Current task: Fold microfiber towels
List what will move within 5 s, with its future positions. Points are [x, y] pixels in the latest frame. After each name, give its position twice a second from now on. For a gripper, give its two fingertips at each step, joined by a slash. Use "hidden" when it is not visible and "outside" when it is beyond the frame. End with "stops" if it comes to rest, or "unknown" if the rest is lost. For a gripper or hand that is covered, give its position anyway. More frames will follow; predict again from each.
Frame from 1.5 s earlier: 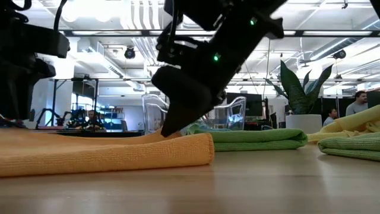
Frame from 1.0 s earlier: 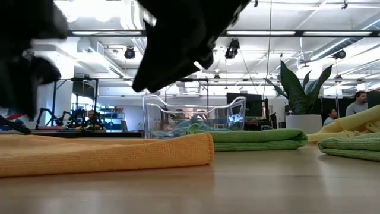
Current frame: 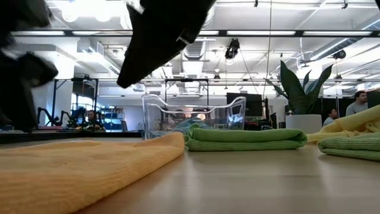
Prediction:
orange microfiber towel: [71, 168] [64, 169] [58, 171] [53, 172] [54, 171] [55, 171] [57, 169] [71, 154] [75, 141] [70, 138] [68, 144]
robot's left gripper: [34, 126]/[8, 127] outside outside [4, 148]/outside [5, 166]/outside [1, 164]/[0, 165] [22, 148]/[21, 149] [30, 142]/[29, 143] [56, 111]/[55, 111] [22, 126]/[21, 126] outside
robot's right gripper: [122, 86]/[131, 83] [119, 143]/[131, 137] [105, 113]/[116, 111] [100, 99]/[112, 101] [105, 104]/[117, 105] [96, 108]/[107, 106] [95, 153]/[103, 146] [108, 144]/[108, 143] [112, 97]/[112, 97] [107, 124]/[107, 124] [107, 128]/[107, 128]

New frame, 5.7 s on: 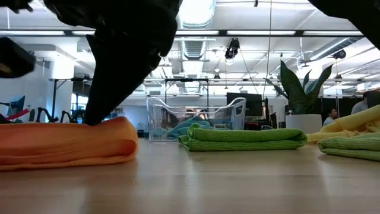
orange microfiber towel: [66, 145] [68, 148] [65, 153] [69, 154] [70, 154] [72, 154] [72, 154] [76, 154] [120, 142] [174, 116] [206, 100]
robot's left gripper: outside [17, 120]/outside outside outside outside [27, 11]/outside [21, 46]/outside [28, 47]/outside [36, 47]/[10, 35] stops
robot's right gripper: [91, 124]/[95, 122] [67, 101]/[77, 100] [55, 157]/[65, 154] [103, 132]/[109, 126] [120, 154]/[126, 148] [114, 98]/[136, 104] [108, 147]/[138, 150] [115, 161]/[133, 160] [138, 121]/[138, 121] [186, 83]/[186, 83] [202, 57]/[202, 57]

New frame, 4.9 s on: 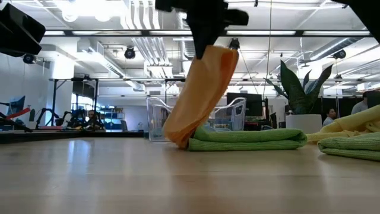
orange microfiber towel: [200, 97] [222, 105] [244, 113] [253, 121] [251, 123] [254, 126] [255, 128] [255, 128] [249, 125] [237, 126] [236, 127]
green folded towel: [244, 139] [245, 139] [245, 140] [246, 141] [246, 141] [246, 141] [246, 141] [246, 141] [243, 141] [232, 141] [230, 141]
robot's left gripper: [36, 48]/[10, 36] [36, 49]/[11, 37] [36, 49]/[11, 37] [37, 49]/[11, 37] [37, 49]/[12, 38] [39, 51]/[15, 38] [38, 52]/[14, 40] [37, 53]/[13, 41] [36, 53]/[12, 41] [36, 53]/[11, 41] [46, 50]/[26, 40]
robot's right gripper: [201, 59]/[201, 59] [219, 73]/[219, 73] [254, 84]/[254, 84] [261, 118]/[261, 118] [257, 116]/[262, 113] [193, 103]/[212, 106] [203, 127]/[215, 123] [202, 138]/[211, 135] [204, 125]/[204, 125] [187, 123]/[187, 123] [180, 124]/[186, 123]

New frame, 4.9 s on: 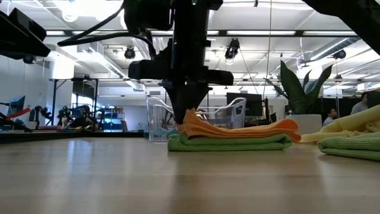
orange microfiber towel: [236, 127] [237, 128] [237, 128] [237, 128] [237, 128] [237, 128] [238, 128] [239, 128] [235, 126] [220, 123] [202, 118]
green folded towel: [230, 141] [230, 141] [230, 141] [230, 141] [230, 141] [230, 141] [230, 141] [230, 141] [227, 141] [212, 141] [198, 141]
robot's left gripper: [46, 50]/[26, 39] [45, 51]/[25, 41] [45, 52]/[25, 41] [45, 52]/[25, 41] [52, 53]/[34, 44] [51, 54]/[34, 45] stops
robot's right gripper: [181, 124]/[185, 123] [170, 131]/[187, 130] [129, 103]/[147, 107] [138, 85]/[156, 88] [119, 66]/[140, 73] [164, 100]/[181, 98] [168, 129]/[189, 126] [182, 137]/[195, 135] [188, 129]/[189, 129] [187, 108]/[188, 108] [167, 95]/[168, 95]

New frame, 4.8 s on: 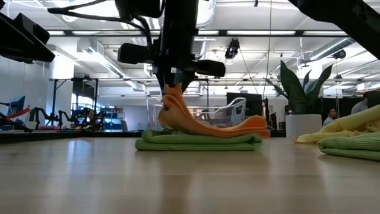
orange microfiber towel: [207, 121] [196, 114] [192, 120] [190, 130] [190, 130] [190, 130] [189, 130] [185, 130] [180, 128] [181, 126] [185, 125]
green folded towel: [198, 141] [198, 141] [198, 141] [198, 142] [198, 142] [198, 142] [196, 141] [192, 141] stops
robot's left gripper: [51, 56]/[32, 47] [50, 61]/[32, 53] [50, 61]/[32, 53] [49, 67]/[31, 59] [46, 69]/[27, 61] [54, 70]/[38, 63] [54, 71]/[38, 64] stops
robot's right gripper: [169, 109]/[170, 109] [167, 94]/[168, 95] [147, 103]/[156, 105] [220, 110]/[235, 105] [227, 117]/[245, 116] [234, 140]/[251, 141] [228, 131]/[234, 132] [229, 130]/[232, 131] [204, 114]/[215, 118] [207, 123]/[217, 125] [203, 104]/[204, 104]

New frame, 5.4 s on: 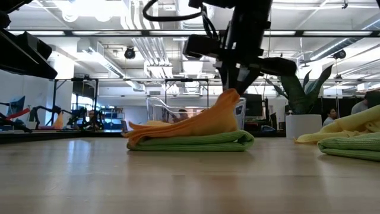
orange microfiber towel: [193, 123] [192, 129] [192, 129] [192, 129] [192, 129] [190, 128] [188, 126] [188, 128] [187, 130] [185, 132] [184, 133]
robot's left gripper: [53, 73]/[37, 67] [53, 73]/[37, 67] [68, 63]/[55, 55] [144, 90]/[144, 91] [147, 133]/[147, 145] [145, 139]/[145, 143] [148, 118]/[147, 119] [144, 125]/[143, 126] [155, 87]/[151, 93] [163, 128]/[161, 137] [161, 123]/[159, 131]
robot's right gripper: [228, 108]/[228, 108] [234, 129]/[239, 129] [218, 97]/[234, 100] [219, 56]/[228, 59] [234, 50]/[242, 52] [232, 55]/[240, 57] [224, 61]/[230, 64] [219, 119]/[225, 120] [237, 146]/[241, 145] [227, 104]/[229, 105] [239, 157]/[241, 153]

